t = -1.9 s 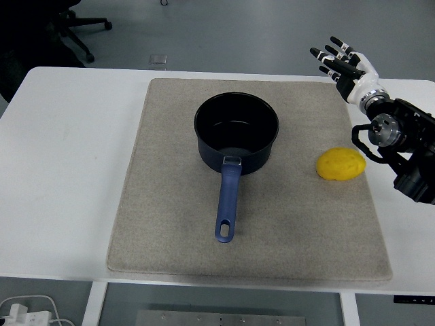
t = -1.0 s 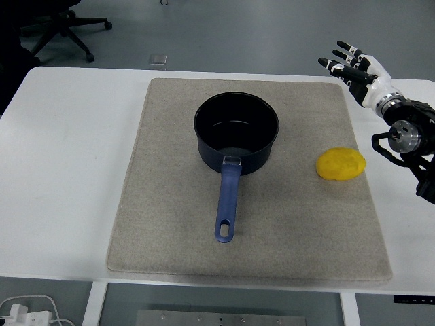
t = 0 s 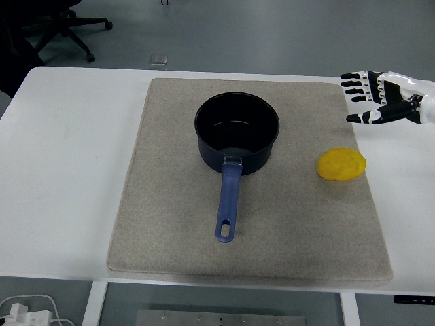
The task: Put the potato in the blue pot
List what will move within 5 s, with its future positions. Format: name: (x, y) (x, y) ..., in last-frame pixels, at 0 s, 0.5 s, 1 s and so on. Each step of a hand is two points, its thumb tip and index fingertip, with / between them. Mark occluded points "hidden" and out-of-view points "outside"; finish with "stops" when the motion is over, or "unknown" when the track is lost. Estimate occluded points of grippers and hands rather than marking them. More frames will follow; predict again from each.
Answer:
yellow potato: (341, 164) (341, 164) (341, 164) (341, 164) (341, 164) (341, 164) (341, 164) (341, 164) (340, 160) (332, 134) (301, 104)
black and white robot hand: (347, 118)/(341, 76) (357, 149)/(339, 102) (343, 166)/(323, 118) (327, 175)/(309, 127) (324, 178)/(307, 131) (333, 179)/(317, 133) (337, 180)/(321, 136) (337, 183)/(322, 142) (336, 177)/(322, 145) (327, 153)/(313, 119) (297, 125)/(281, 89)

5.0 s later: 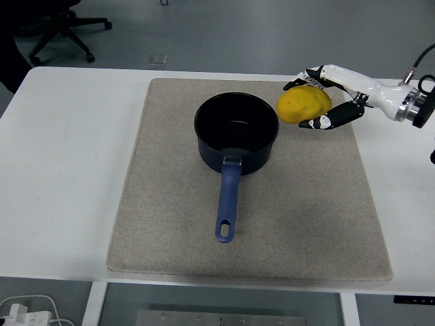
yellow potato: (304, 105) (252, 99) (232, 103) (215, 109) (221, 117) (222, 118) (222, 116) (222, 122) (224, 132) (229, 133) (229, 133)
black and white robot hand: (299, 125)/(283, 89) (248, 119)/(232, 83) (228, 121)/(212, 87) (211, 127)/(196, 93) (217, 134)/(202, 103) (219, 134)/(204, 103) (219, 133)/(204, 102) (220, 131)/(204, 96) (224, 126)/(208, 84) (232, 112)/(219, 69) (249, 98)/(238, 53)

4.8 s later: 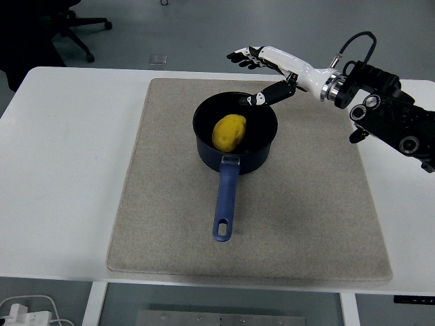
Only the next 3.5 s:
black and white robot hand: (239, 101)/(228, 56) (262, 93)/(252, 49) (279, 92)/(270, 47) (292, 71)/(295, 25) (310, 53)/(325, 20) (313, 55)/(332, 32) (323, 54)/(342, 32) (329, 54)/(349, 31)

